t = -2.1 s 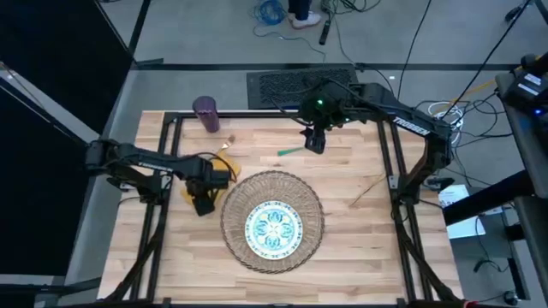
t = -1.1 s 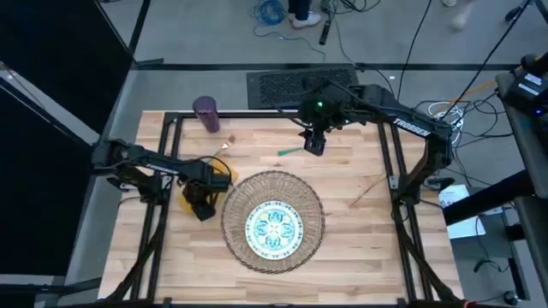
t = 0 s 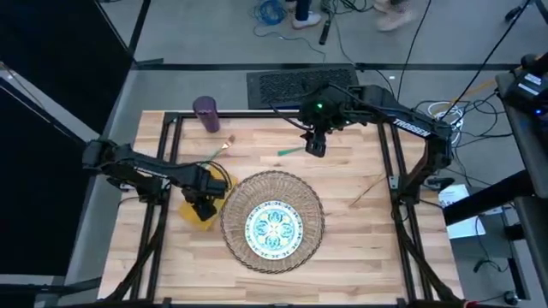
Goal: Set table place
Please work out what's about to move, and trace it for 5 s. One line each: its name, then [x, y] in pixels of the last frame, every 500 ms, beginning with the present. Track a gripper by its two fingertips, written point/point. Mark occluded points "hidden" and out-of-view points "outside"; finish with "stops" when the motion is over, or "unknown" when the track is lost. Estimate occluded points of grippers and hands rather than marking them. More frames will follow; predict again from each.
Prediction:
left gripper: [204, 207]/[207, 209] [203, 208]/[207, 210] [200, 207]/[208, 211] [198, 205]/[209, 212] [195, 202]/[209, 211] [192, 197]/[206, 206] [191, 195]/[205, 204] [189, 198]/[204, 207] [187, 202]/[201, 212] [188, 206]/[197, 213] [192, 213]/[196, 215]

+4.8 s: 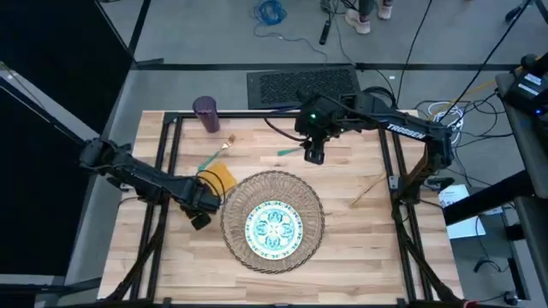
yellow folded napkin: [204, 189] [205, 204] [205, 210] [205, 210] [204, 208] [202, 204] [201, 202] [201, 202] [201, 203] [203, 214] [204, 220]
left gripper: [190, 207]/[193, 210] [196, 221]/[200, 222] [205, 217]/[218, 224] [212, 203]/[225, 209] [215, 191]/[229, 197] [214, 185]/[227, 190] [204, 195]/[218, 200] [198, 214]/[210, 219] [202, 222]/[208, 225] [204, 233]/[209, 236] [195, 187]/[206, 187]

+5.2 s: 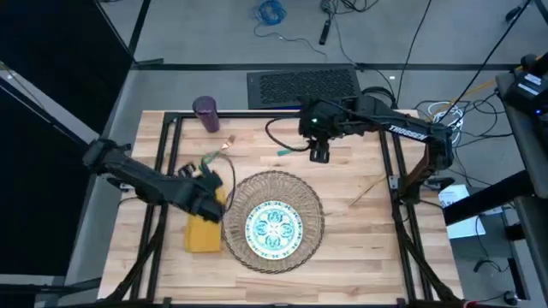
left gripper: [191, 163]/[204, 162] [225, 129]/[221, 124] [235, 138]/[232, 133] [216, 150]/[222, 143] [209, 155]/[219, 146] [210, 155]/[221, 146] [211, 155]/[223, 146] [212, 155]/[223, 146] [212, 156]/[223, 147] [207, 150]/[219, 139] [198, 129]/[205, 116]
right gripper: [311, 151]/[324, 148] [340, 125]/[343, 110] [333, 131]/[337, 121] [318, 138]/[321, 128] [312, 140]/[314, 131] [312, 139]/[314, 130] [312, 139]/[314, 129] [312, 139]/[313, 129] [312, 139]/[313, 129] [312, 138]/[314, 128] [294, 131]/[299, 123]

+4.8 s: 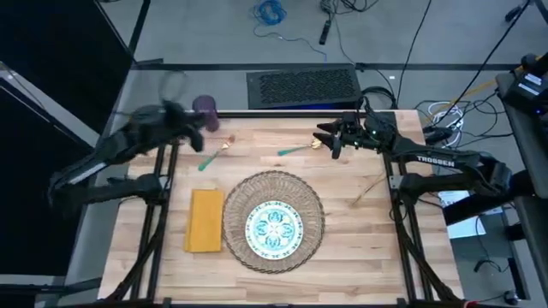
purple cup: [206, 113] [206, 113] [206, 113] [206, 113] [206, 113] [206, 113] [207, 113] [207, 113] [207, 114] [211, 115] [246, 115]
left gripper: [203, 127]/[208, 114] [190, 132]/[200, 119] [195, 126]/[191, 121] [203, 121]/[205, 111] [202, 111]/[210, 102] [199, 105]/[211, 97] [201, 106]/[211, 98] [202, 108]/[211, 103] [204, 110]/[211, 107] [208, 114]/[212, 111] [240, 111]/[244, 108]
right gripper: [313, 134]/[316, 126] [267, 126]/[273, 119] [235, 110]/[241, 103] [254, 101]/[257, 91] [266, 97]/[269, 85] [275, 97]/[278, 86] [280, 98]/[283, 87] [282, 98]/[284, 87] [284, 98]/[286, 87] [303, 80]/[307, 69] [341, 73]/[340, 61]

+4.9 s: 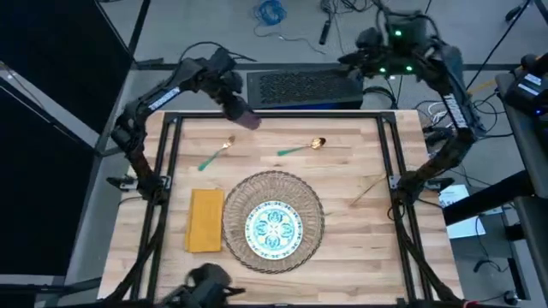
purple cup: [242, 114] [263, 122] [263, 129] [264, 134] stops
left gripper: [235, 109]/[240, 106] [259, 118]/[263, 116] [260, 124]/[264, 123] [261, 129]/[266, 127] [260, 128]/[270, 125] [253, 120]/[266, 116] [231, 107]/[243, 100] [221, 130]/[234, 123] [213, 150]/[227, 142] [213, 154]/[229, 145] [215, 153]/[225, 150]
right gripper: [340, 72]/[337, 60] [346, 79]/[351, 67] stops

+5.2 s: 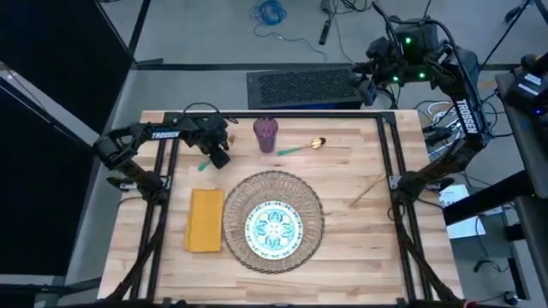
gold fork with green handle: [217, 153] [217, 152] [211, 151] [197, 169] [198, 186] [201, 207] [204, 217] stops
left gripper: [216, 151]/[222, 152] [218, 150]/[220, 152] [213, 147]/[215, 150] [199, 162]/[202, 164] [199, 180]/[202, 181] [201, 202]/[204, 203] [203, 214]/[206, 215] [203, 216]/[206, 216] [200, 215]/[211, 216] [199, 203]/[211, 205] [193, 164]/[203, 156]
right gripper: [347, 81]/[352, 68] [346, 81]/[351, 69] [346, 81]/[351, 69] [344, 83]/[349, 70] [341, 86]/[342, 73] [340, 93]/[338, 80] stops

